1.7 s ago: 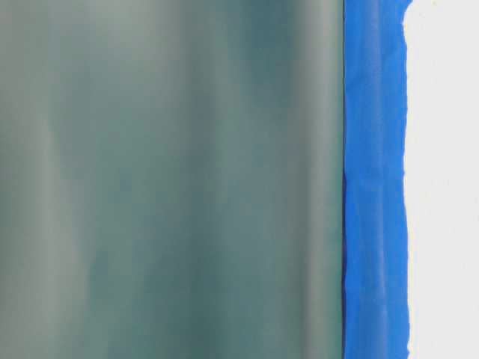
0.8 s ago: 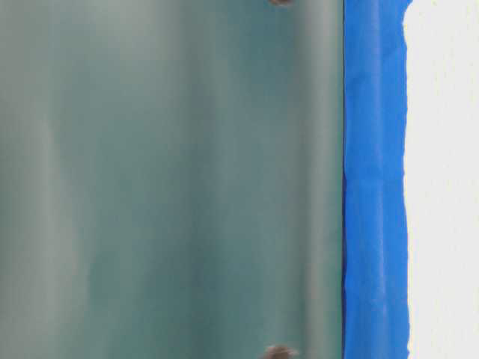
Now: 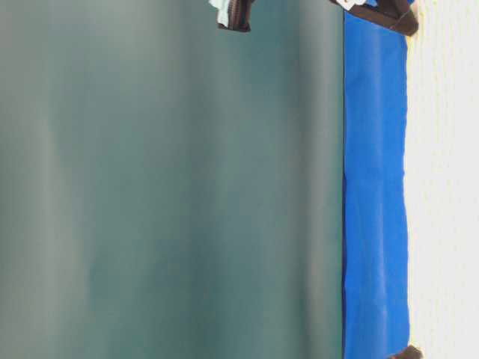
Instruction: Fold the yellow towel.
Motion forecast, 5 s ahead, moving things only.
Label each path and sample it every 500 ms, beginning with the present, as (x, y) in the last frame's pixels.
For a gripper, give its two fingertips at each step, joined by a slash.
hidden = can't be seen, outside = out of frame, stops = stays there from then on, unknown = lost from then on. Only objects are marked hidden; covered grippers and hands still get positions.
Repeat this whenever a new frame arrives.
yellow striped towel: (445, 179) (436, 179) (427, 178) (424, 178) (444, 165) (466, 150) (475, 172) (475, 172) (475, 172) (475, 172) (472, 159)
left gripper: (421, 352)/(412, 346) (402, 353)/(394, 348) (383, 354)/(376, 349) (380, 353)/(373, 349) outside outside outside outside outside outside outside
right gripper: (417, 28)/(411, 34) (398, 27)/(392, 33) (379, 25)/(372, 31) (374, 15)/(367, 22) outside outside outside outside outside outside outside

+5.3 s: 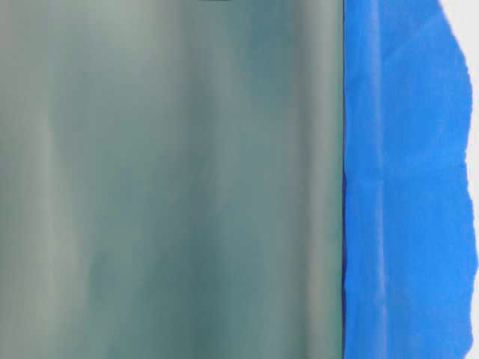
yellow striped towel: (470, 142) (418, 178) (395, 177) (376, 217) (378, 154) (378, 60) (382, 49) (400, 38) (417, 80) (424, 133) (428, 168)
left gripper: outside outside outside (278, 349)/(268, 345) (305, 173)/(292, 164) (317, 1)/(304, 1) (316, 0)/(302, 0) (340, 0)/(325, 0) (418, 72)/(406, 70) (456, 174)/(452, 170) (454, 239)/(448, 230)
right gripper: outside outside (299, 3)/(292, 7) (281, 74)/(275, 79) (269, 113)/(264, 118) (283, 123)/(278, 128) (292, 103)/(287, 109) (331, 91)/(326, 96) (334, 133)/(329, 138) (341, 172)/(336, 176) (337, 190)/(331, 194)

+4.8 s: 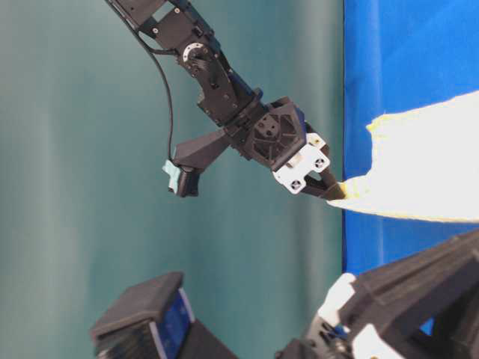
yellow striped towel: (428, 165) (429, 172) (430, 180) (430, 180) (430, 180) (430, 180) (429, 180) (426, 180) (422, 180) (425, 179) (442, 174)
left gripper: (478, 235)/(478, 229) (417, 245)/(403, 231) (355, 254)/(327, 234) (323, 249)/(301, 239) (324, 236)/(311, 230) (358, 222)/(350, 217) (380, 216)/(375, 211) (375, 218)/(371, 212) (365, 220)/(361, 215) (384, 230)/(379, 224) (450, 252)/(449, 247)
right gripper: (345, 194)/(341, 199) (324, 183)/(318, 187) (303, 171)/(295, 176) (296, 116)/(287, 122) (320, 120)/(312, 125) (363, 130)/(357, 135) (384, 133)/(378, 138) (376, 133)/(370, 138) (366, 133)/(360, 138) (377, 126)/(370, 132) (427, 107)/(418, 115)

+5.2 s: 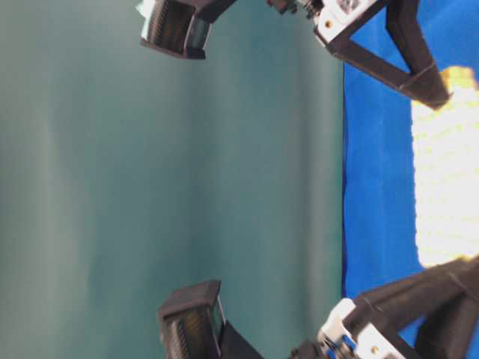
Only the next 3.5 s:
yellow striped towel: (449, 172) (459, 181) stops
left gripper: (478, 262)/(478, 257) (478, 283)/(478, 275) (478, 292)/(478, 275) outside outside outside outside outside
right gripper: (448, 99)/(438, 108) (478, 91)/(477, 99) (478, 71)/(478, 82) outside outside outside outside outside

